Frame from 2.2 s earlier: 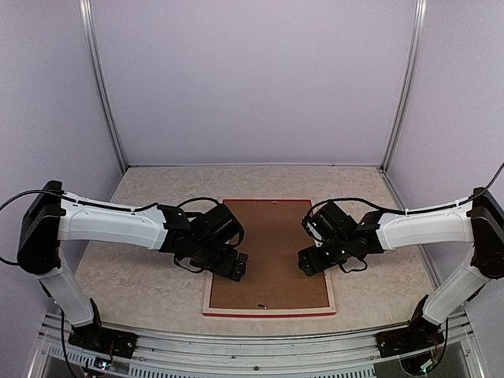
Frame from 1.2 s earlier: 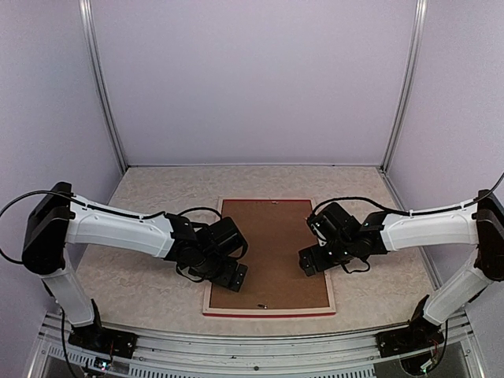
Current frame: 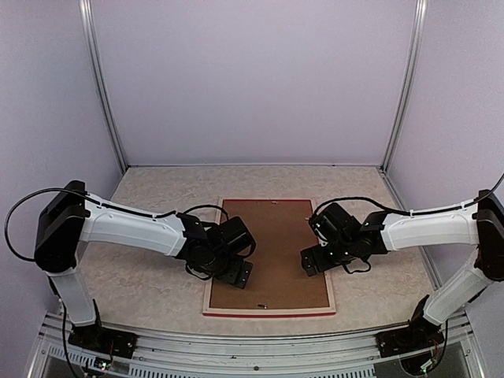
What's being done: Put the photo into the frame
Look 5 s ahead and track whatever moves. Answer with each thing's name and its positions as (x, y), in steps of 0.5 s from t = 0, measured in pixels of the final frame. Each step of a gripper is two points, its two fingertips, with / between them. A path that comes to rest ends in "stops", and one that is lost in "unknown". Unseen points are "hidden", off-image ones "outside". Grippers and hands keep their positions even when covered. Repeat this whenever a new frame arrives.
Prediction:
robot's left gripper: (214, 267)/(245, 279) (218, 266)/(248, 277) (215, 250)/(247, 260) (201, 236)/(232, 242) (202, 239)/(232, 245) stops
robot's right gripper: (303, 264)/(332, 255) (304, 263)/(333, 254) (314, 254)/(342, 248) (318, 253)/(342, 250) (310, 251)/(335, 248) (312, 261)/(333, 257) (311, 260)/(329, 257) (315, 258)/(329, 256) stops

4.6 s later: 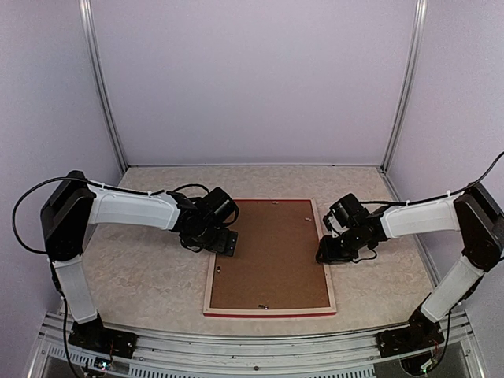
robot's right gripper: (317, 258)/(329, 259) (317, 257)/(327, 258) (319, 258)/(325, 258) (320, 257)/(325, 258) (314, 252)/(332, 255) (305, 226)/(324, 226) (306, 222)/(319, 222) (307, 217)/(320, 218) (308, 214)/(320, 216) (310, 214)/(317, 215) (313, 215)/(318, 216)

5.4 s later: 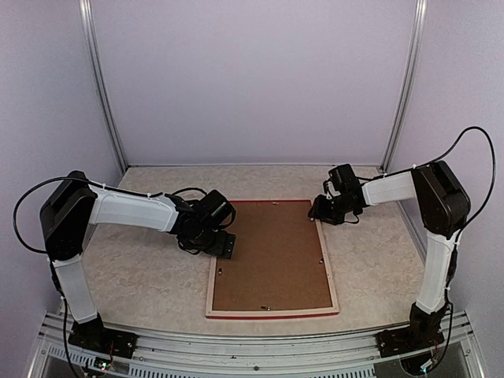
robot's left gripper: (201, 245)/(230, 251) (201, 245)/(230, 251) (201, 245)/(230, 251) (200, 246)/(229, 253) (200, 246)/(229, 252) (199, 245)/(228, 251) (198, 241)/(227, 247) (198, 254)/(227, 260) (198, 265)/(225, 271) (202, 267)/(224, 272) (210, 268)/(222, 270)

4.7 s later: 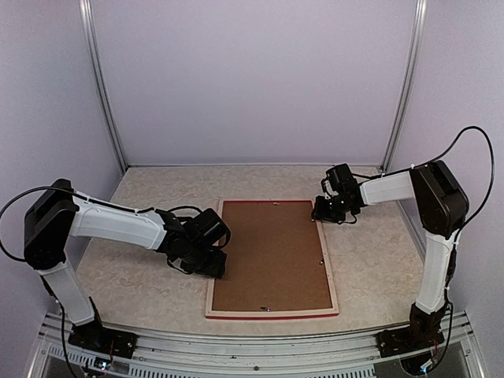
robot's left gripper: (204, 268)/(223, 271) (210, 269)/(220, 270) (211, 271)/(217, 272) (202, 266)/(225, 268) (199, 233)/(224, 233) (204, 233)/(224, 234) (209, 233)/(222, 234) (212, 233)/(220, 233) (203, 232)/(218, 232) stops

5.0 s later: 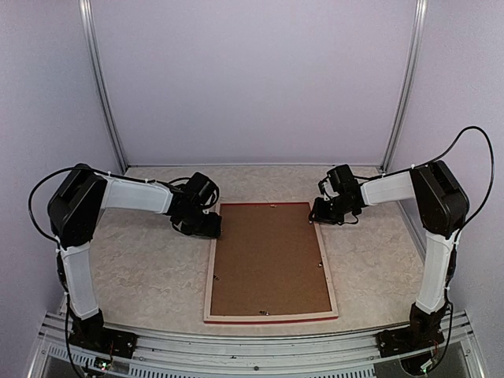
robot's left gripper: (201, 231)/(219, 234) (208, 231)/(220, 233) (213, 231)/(218, 232) (213, 229)/(218, 231) (204, 225)/(225, 230) (204, 225)/(225, 230) (200, 226)/(222, 229) (199, 229)/(221, 232) stops

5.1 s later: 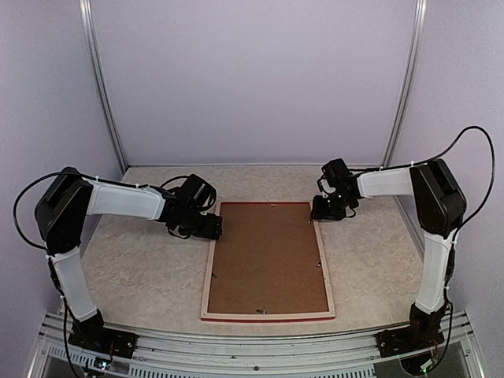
robot's right gripper: (312, 217)/(322, 217) (310, 219)/(320, 218) (306, 220)/(316, 219) (306, 222)/(317, 220) (305, 224)/(317, 222) (307, 224)/(317, 223) (309, 224)/(317, 223) (307, 226)/(317, 224) (310, 227)/(319, 227) (312, 225)/(321, 227) (315, 225)/(323, 227)

